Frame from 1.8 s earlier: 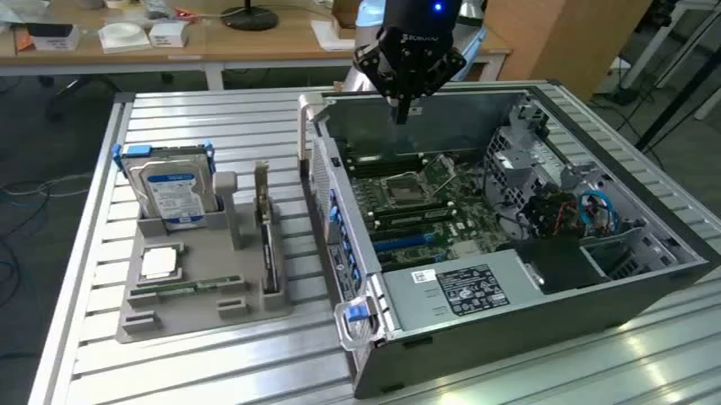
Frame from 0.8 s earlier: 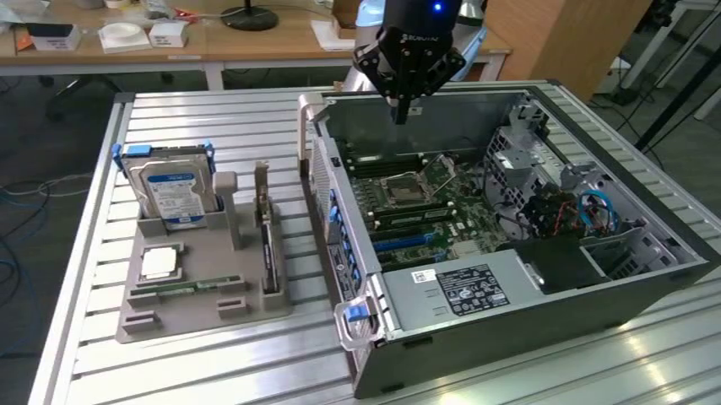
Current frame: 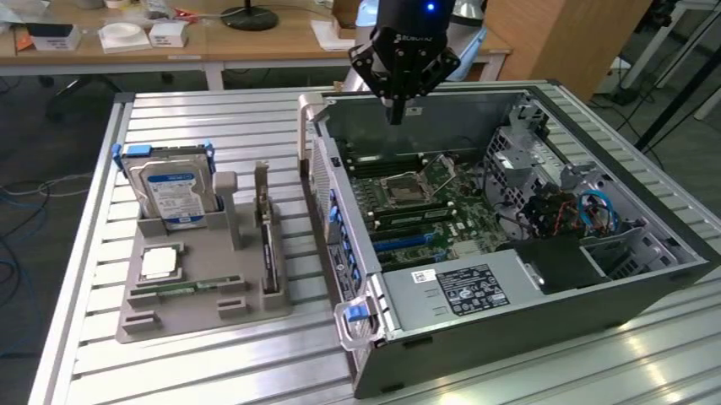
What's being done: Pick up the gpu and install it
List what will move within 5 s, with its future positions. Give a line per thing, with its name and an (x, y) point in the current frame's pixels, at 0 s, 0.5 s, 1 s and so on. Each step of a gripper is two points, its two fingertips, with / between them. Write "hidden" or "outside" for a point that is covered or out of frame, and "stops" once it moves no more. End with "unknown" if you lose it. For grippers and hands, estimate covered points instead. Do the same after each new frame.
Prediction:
gripper: (392, 121)/(392, 121) (387, 122)/(387, 122) (382, 122)/(381, 122) (376, 123)/(375, 123) (369, 124)/(369, 124) (364, 124)/(363, 124) (359, 125)/(358, 125) (353, 125)/(353, 125) (348, 126)/(348, 126) (343, 126)/(343, 126) (338, 127)/(338, 127)

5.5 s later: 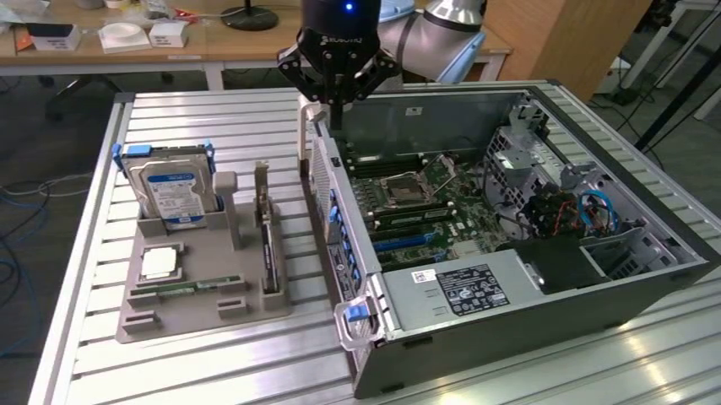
gripper: (334, 127)/(333, 127) (329, 128)/(329, 128) (324, 128)/(324, 128) (319, 129)/(318, 129) (314, 129)/(314, 129) (310, 130)/(309, 130) (306, 130)/(305, 130) (301, 130)/(301, 130) (297, 131)/(296, 131) (292, 131)/(292, 131) (283, 132)/(282, 132)

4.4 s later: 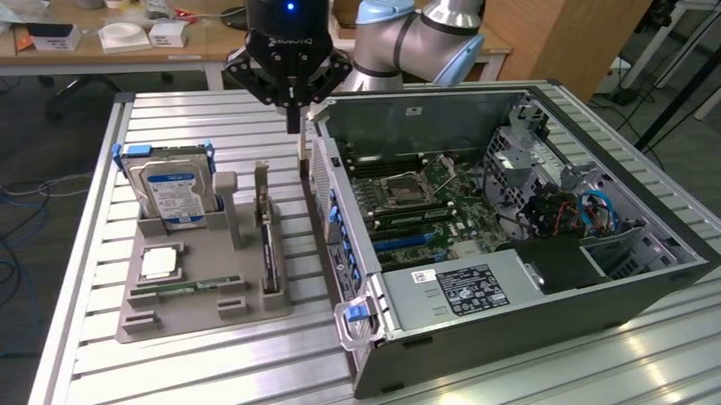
gripper: (293, 131)/(292, 131) (284, 132)/(283, 132) (279, 132)/(279, 132) (274, 133)/(273, 133) (268, 134)/(267, 134) (264, 134)/(263, 134) (258, 134)/(257, 134) stops

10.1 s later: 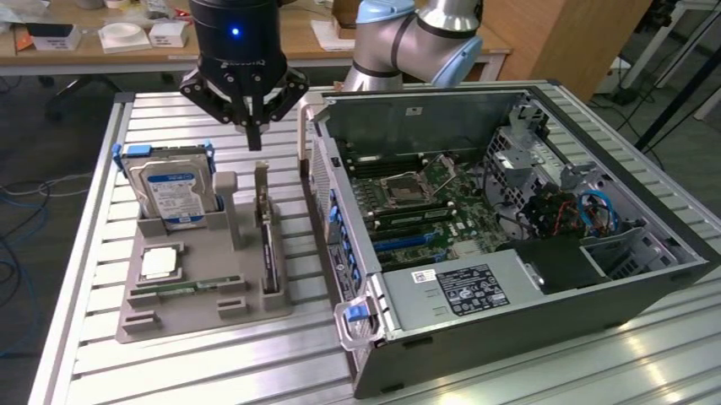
gripper: (255, 148)/(255, 148) (255, 149)/(255, 149) (256, 152)/(255, 152) (256, 155)/(256, 155) (256, 157)/(256, 157) (257, 159)/(256, 159) (257, 159)/(256, 159) (260, 159)/(253, 159) (268, 158)/(245, 159) stops

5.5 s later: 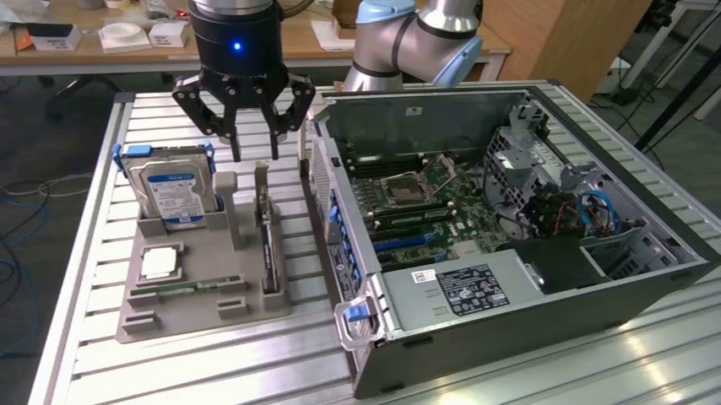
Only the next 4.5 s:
gripper: (273, 157)/(239, 159) (273, 159)/(240, 161) (273, 161)/(240, 163) (273, 163)/(240, 165) (274, 165)/(241, 168) (274, 168)/(241, 170) (274, 170)/(241, 172) stops

